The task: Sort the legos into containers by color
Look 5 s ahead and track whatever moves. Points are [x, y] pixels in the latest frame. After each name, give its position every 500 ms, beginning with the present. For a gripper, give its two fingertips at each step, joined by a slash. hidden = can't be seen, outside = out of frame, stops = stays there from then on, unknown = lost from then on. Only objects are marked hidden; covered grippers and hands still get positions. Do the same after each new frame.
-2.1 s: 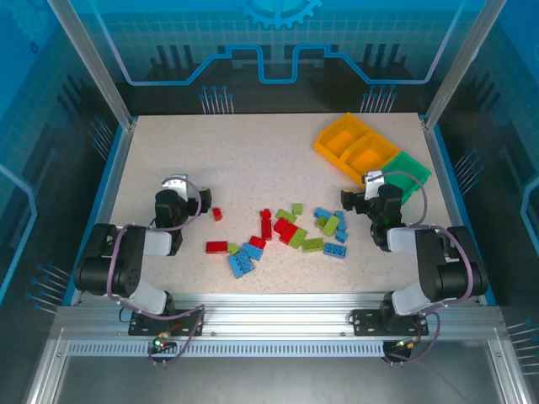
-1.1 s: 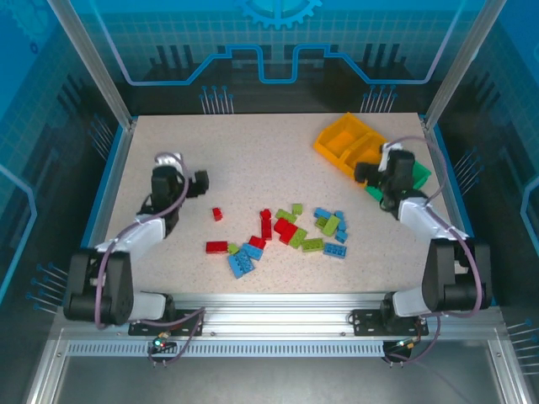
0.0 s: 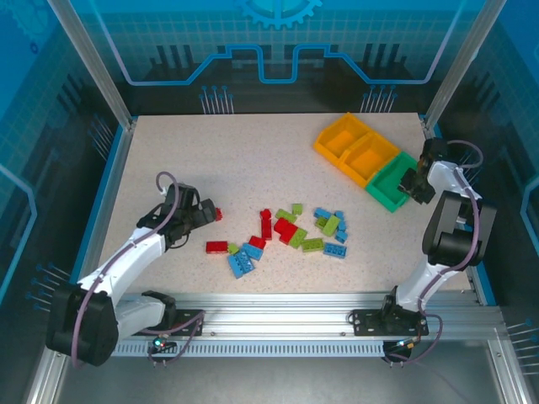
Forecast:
orange and green three-bin container: [371, 160] [318, 169] [300, 174] [295, 176] stops
small red brick: [217, 214] hidden hidden hidden hidden hidden hidden [262, 171] [267, 167] stops
robot's left gripper: [180, 220]/[207, 210] [193, 222]/[220, 213] [199, 225]/[222, 217] [205, 221]/[224, 215] [213, 217]/[220, 215] [217, 199]/[222, 197] [247, 160]/[252, 159] [248, 167]/[261, 164] [238, 170]/[256, 164] [219, 196]/[238, 190] [204, 226]/[224, 219]
robot's right gripper: [403, 191]/[411, 197] [368, 186]/[372, 186] [352, 183]/[355, 183] [344, 181]/[354, 181] [349, 174]/[365, 175] [333, 190]/[351, 189] [284, 228]/[299, 220] [275, 233]/[288, 221] [276, 234]/[288, 220] [278, 227]/[284, 221] [270, 207]/[276, 201]

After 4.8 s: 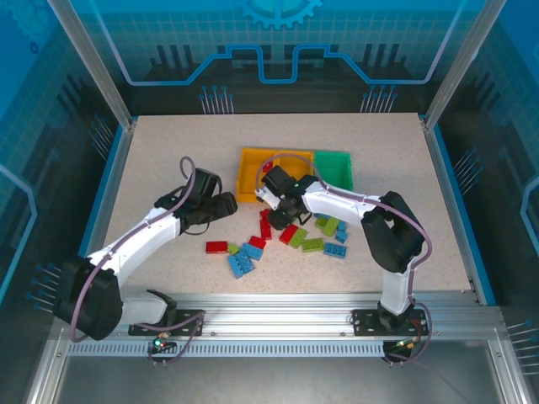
long red brick: [216, 247] [216, 247] [216, 247] [218, 247] hidden hidden [233, 209] hidden hidden hidden hidden
robot's left gripper: [211, 211]/[230, 205] [201, 238]/[220, 229] [203, 250]/[228, 238] [204, 255]/[228, 245] [211, 247]/[229, 241] [216, 239]/[232, 233] [221, 224]/[237, 218] [220, 219]/[242, 216] [223, 215]/[235, 215] [223, 210]/[232, 209] [243, 163]/[252, 162]
robot's right gripper: [276, 222]/[282, 216] [260, 178]/[268, 172] [254, 179]/[265, 172] [255, 180]/[273, 170] [273, 175]/[294, 166] [305, 185]/[327, 179] [311, 190]/[334, 185] [310, 190]/[333, 186] [314, 192]/[337, 188] [322, 201]/[345, 197] [297, 207]/[319, 204]

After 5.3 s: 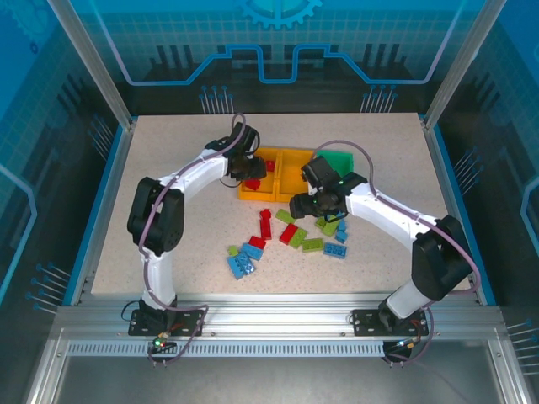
long red brick: [266, 229] [266, 229] [266, 229] [266, 229] [266, 229] [266, 224] [267, 215] [268, 206] [258, 177] [257, 172] [258, 172]
robot's left gripper: [250, 174]/[261, 173] [238, 173]/[265, 168] [222, 197]/[249, 190] [214, 210]/[242, 203] [240, 225]/[267, 223] [254, 230]/[274, 229] [262, 230]/[272, 230] [263, 215]/[271, 215] [249, 170]/[258, 169] [246, 172]/[271, 168] [237, 182]/[263, 175]
robot's right gripper: [296, 210]/[318, 208] [293, 215]/[313, 214] [290, 212]/[305, 211] [295, 203]/[303, 202] [291, 172]/[300, 172] [286, 173]/[306, 172] [300, 184]/[322, 184] [311, 197]/[333, 197] [299, 219]/[321, 214] [286, 237]/[309, 224] [281, 245]/[298, 225]

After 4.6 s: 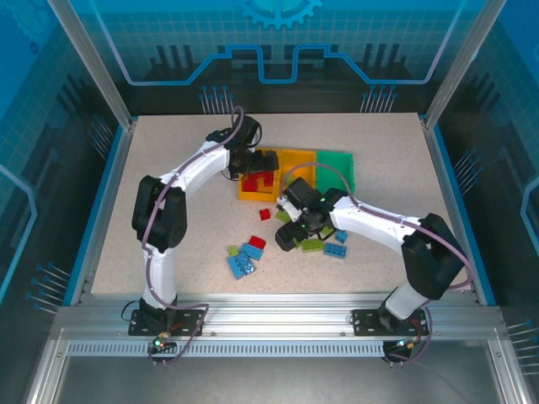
robot's left gripper: [246, 173]/[272, 168] [233, 188]/[260, 180] [223, 201]/[250, 192] [217, 209]/[244, 200] [213, 221]/[240, 212] [231, 227]/[259, 222] [249, 221]/[277, 216] [258, 219]/[278, 215] [261, 219]/[274, 217] [258, 222]/[276, 218] [259, 221]/[270, 219]
robot's right gripper: [284, 241]/[306, 226] [281, 245]/[298, 225] [283, 245]/[297, 227] [282, 240]/[293, 227] [264, 188]/[278, 180] [252, 174]/[272, 169] [263, 174]/[287, 168] [305, 195]/[331, 189] [334, 192]/[362, 191] [337, 198]/[364, 197] [336, 200]/[364, 200]

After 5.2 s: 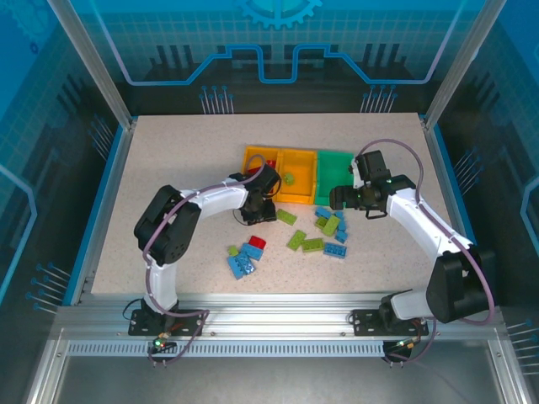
long green brick: [286, 216] [286, 216] [286, 216] [286, 216] hidden hidden hidden hidden [298, 184] hidden [301, 187]
robot's left gripper: [259, 221]/[269, 219] [256, 209]/[266, 208] [252, 174]/[262, 172] [254, 175]/[272, 170] [225, 193]/[251, 181] [214, 205]/[240, 192] [206, 224]/[232, 212] [214, 239]/[242, 231] [217, 255]/[246, 246] [197, 254]/[222, 237] [190, 257]/[214, 239]
robot's right gripper: [336, 201]/[363, 200] [326, 204]/[352, 202] [297, 221]/[320, 209] [281, 221]/[295, 207] [278, 226]/[288, 213] [281, 225]/[289, 216] [282, 220]/[286, 216] [296, 186]/[300, 184] [290, 187]/[307, 182] [273, 230]/[292, 221] [254, 277]/[272, 263]

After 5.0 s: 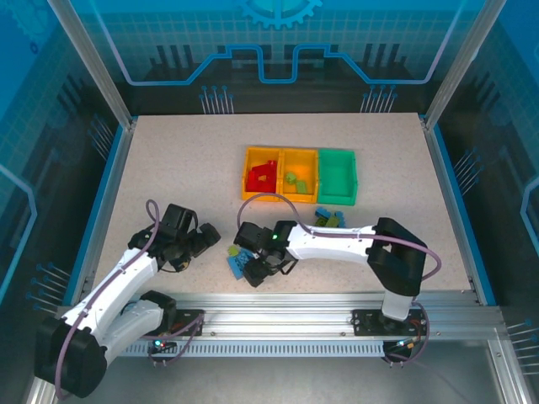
studded blue brick: [245, 263] [245, 263] hidden hidden hidden hidden hidden hidden hidden [344, 184] hidden
long blue brick: [252, 251] [252, 251] [252, 251] [252, 251] hidden hidden hidden [247, 239] stops
robot's left gripper: [190, 257]/[214, 239] [190, 259]/[214, 241] [189, 261]/[213, 242] [190, 261]/[213, 243] [189, 263]/[213, 245] [189, 264]/[213, 245] [190, 263]/[213, 245] [203, 272]/[229, 257] [216, 278]/[243, 266] [223, 275]/[243, 266] [236, 265]/[243, 262]
robot's right gripper: [254, 277]/[272, 263] [249, 272]/[264, 262] [260, 261]/[274, 251] [252, 268]/[263, 253] [251, 265]/[262, 250] [251, 260]/[257, 250] [261, 260]/[265, 253] [295, 205]/[301, 202] [335, 185]/[343, 185] [330, 184]/[350, 184] [341, 188]/[365, 189]

